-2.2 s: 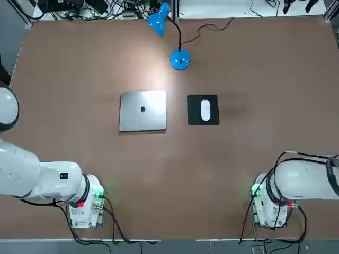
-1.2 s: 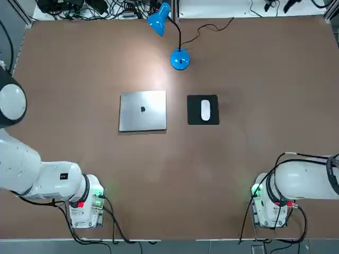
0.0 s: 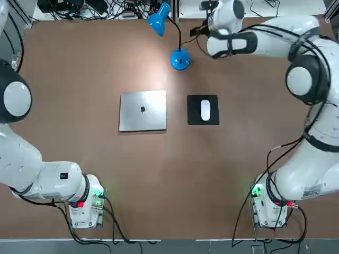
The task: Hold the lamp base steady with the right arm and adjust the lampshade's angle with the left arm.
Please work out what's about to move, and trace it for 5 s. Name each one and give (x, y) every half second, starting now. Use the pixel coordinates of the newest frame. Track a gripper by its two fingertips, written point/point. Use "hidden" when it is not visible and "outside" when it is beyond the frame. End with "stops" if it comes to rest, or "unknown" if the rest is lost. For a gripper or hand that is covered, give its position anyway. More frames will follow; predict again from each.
left gripper: outside outside outside outside outside outside outside (162, 13)/(163, 3) (164, 14)/(167, 4) (166, 16)/(167, 4) (168, 17)/(166, 4)
right gripper: (204, 35)/(214, 31) (193, 44)/(202, 38) (185, 50)/(193, 43) (183, 53)/(191, 47) (182, 55)/(189, 50) (181, 57)/(188, 52) stops

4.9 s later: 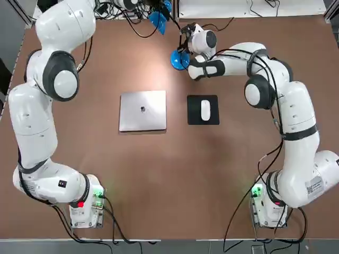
blue lampshade: (160, 18) (160, 18) (160, 18) (161, 21) (163, 24) (164, 28) (165, 32) stops
left gripper: (167, 17)/(166, 4) (168, 16)/(166, 5) (168, 15)/(164, 6) (169, 17)/(163, 9) (171, 19)/(164, 13) (171, 23)/(163, 18) (172, 28)/(163, 23) (172, 28)/(163, 24) (173, 29)/(163, 24) (173, 28)/(163, 24) (174, 20)/(161, 19)

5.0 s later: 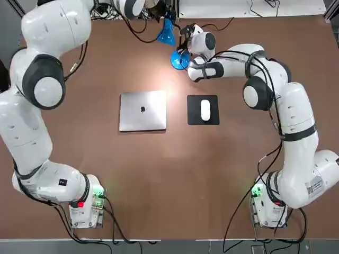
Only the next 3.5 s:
left gripper: (174, 20)/(161, 19) (162, 7)/(151, 5) outside outside outside outside outside outside
right gripper: (181, 58)/(188, 53) (181, 57)/(188, 53) (181, 57)/(188, 52) (180, 56)/(188, 51) (181, 54)/(189, 49) (191, 53)/(200, 47) (213, 43)/(223, 38) (252, 35)/(268, 33)

